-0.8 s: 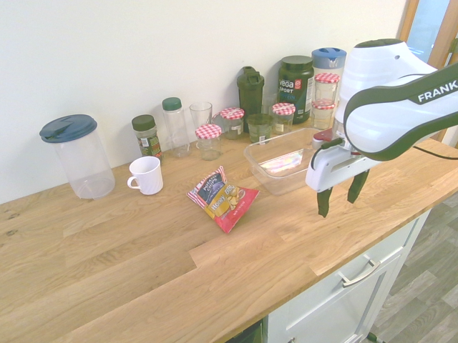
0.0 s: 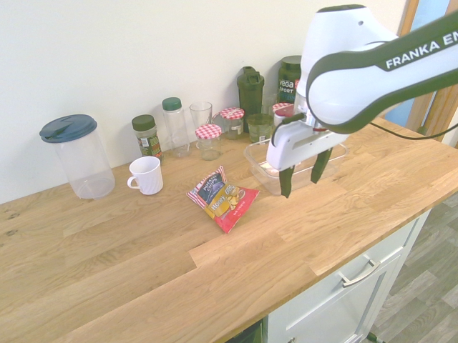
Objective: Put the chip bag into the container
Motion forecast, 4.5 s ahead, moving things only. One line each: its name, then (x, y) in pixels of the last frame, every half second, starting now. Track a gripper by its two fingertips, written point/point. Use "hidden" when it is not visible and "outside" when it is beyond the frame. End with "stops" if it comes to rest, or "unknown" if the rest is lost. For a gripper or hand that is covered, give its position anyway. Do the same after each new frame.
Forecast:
red and yellow chip bag: (223, 199) (223, 199) (223, 199) (223, 199) (223, 200) (225, 199) (226, 192) (247, 165) (293, 136) (294, 158)
robot gripper: (286, 197)/(314, 182) (235, 182)/(265, 165) (203, 180)/(233, 164) (198, 185)/(227, 169) (204, 186)/(226, 173) (212, 186)/(222, 180) (215, 179)/(219, 177) (236, 149)/(240, 147) (281, 117)/(285, 116) (281, 141)/(285, 140)

